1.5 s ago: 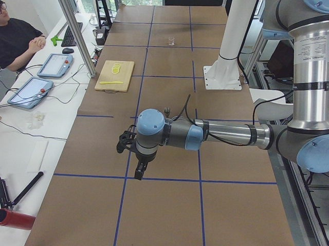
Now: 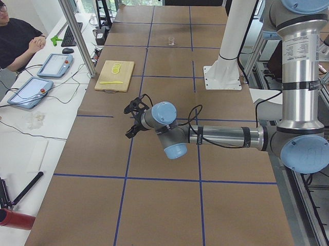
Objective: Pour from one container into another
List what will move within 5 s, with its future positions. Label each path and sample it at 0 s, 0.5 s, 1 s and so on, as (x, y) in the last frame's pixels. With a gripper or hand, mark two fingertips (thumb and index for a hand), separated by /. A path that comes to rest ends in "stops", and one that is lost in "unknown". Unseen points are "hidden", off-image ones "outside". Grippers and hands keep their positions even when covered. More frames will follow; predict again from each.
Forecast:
robot's left gripper: (127, 135)/(140, 123) (135, 120)/(145, 108) (144, 114)/(152, 102) (149, 112)/(156, 100) (155, 114)/(160, 102) (159, 116)/(164, 105) (162, 118)/(167, 107) (164, 119)/(168, 109) (164, 119)/(167, 111) stops

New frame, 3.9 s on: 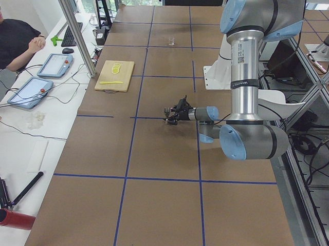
steel jigger: (167, 115) (167, 115) (167, 115) (167, 115) (167, 115) (167, 115) (168, 108) (169, 101) (171, 93) (169, 84) (167, 73)
robot's left gripper: (164, 119)/(168, 111) (164, 119)/(167, 113) (164, 119)/(166, 113) (164, 119)/(166, 114) (164, 119)/(166, 114) (164, 117)/(165, 114) (165, 110)/(166, 108) (168, 102)/(170, 100) (168, 91)/(170, 90) (166, 84)/(168, 83) (159, 72)/(162, 71)

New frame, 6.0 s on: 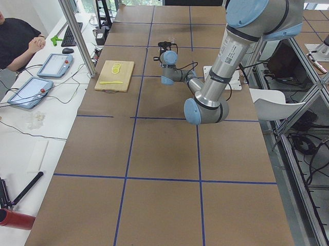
hand on the left: (39, 39)/(44, 41) (39, 39)/(44, 41) (39, 39)/(44, 41) (38, 39)/(43, 41) (37, 39)/(42, 41) (31, 31)/(36, 33) (19, 17)/(24, 17) (10, 8)/(15, 6) outside outside outside
hand on the right: (38, 37)/(35, 41) (38, 37)/(35, 41) (38, 37)/(35, 41) (37, 38)/(35, 42) (36, 38)/(36, 43) (29, 31)/(29, 35) (18, 18)/(15, 19) (10, 9)/(5, 8) outside outside outside
robot's right gripper: outside (158, 1)/outside (159, 9)/(161, 5) (160, 18)/(162, 14) (161, 28)/(163, 23) (164, 32)/(165, 27) (166, 35)/(167, 30) (167, 38)/(168, 32) (167, 41)/(169, 35) (168, 43)/(169, 37) (169, 44)/(170, 38)

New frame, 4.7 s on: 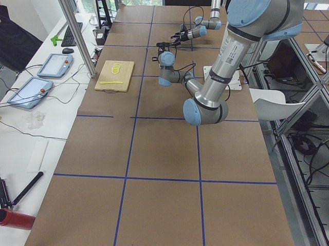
small clear glass cup: (172, 41) (172, 41) (172, 41) (172, 41) (171, 41) (169, 38) (165, 36) (162, 36) (160, 37) stops
robot's right gripper: (169, 44)/(170, 37) (169, 44)/(170, 38) (169, 44)/(170, 39) (169, 44)/(169, 39) (168, 42)/(169, 39) (167, 40)/(167, 37) (162, 37)/(163, 34) (159, 37)/(159, 33) (156, 39)/(156, 35) (155, 39)/(154, 34) (154, 40)/(153, 35)

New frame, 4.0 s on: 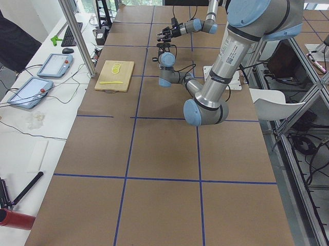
hand on the left: outside outside outside outside (28, 36)/(31, 38) (33, 38)/(36, 40) (38, 39)/(42, 42) (36, 39)/(40, 41) stops
hand on the right: outside outside outside outside (38, 24)/(36, 27) (37, 29)/(37, 33) (36, 36)/(37, 41) (37, 38)/(37, 44) (37, 41)/(37, 47) stops

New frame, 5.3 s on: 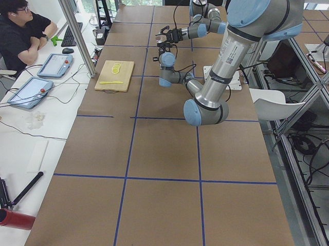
hand on the left: (35, 39)/(38, 39) (27, 31)/(30, 28) (18, 23)/(21, 17) (14, 19)/(17, 11) (14, 19)/(17, 10) (14, 18)/(17, 10) (11, 20)/(12, 13) (11, 23)/(11, 18) (12, 25)/(11, 21) (13, 24)/(14, 20) (15, 23)/(16, 18)

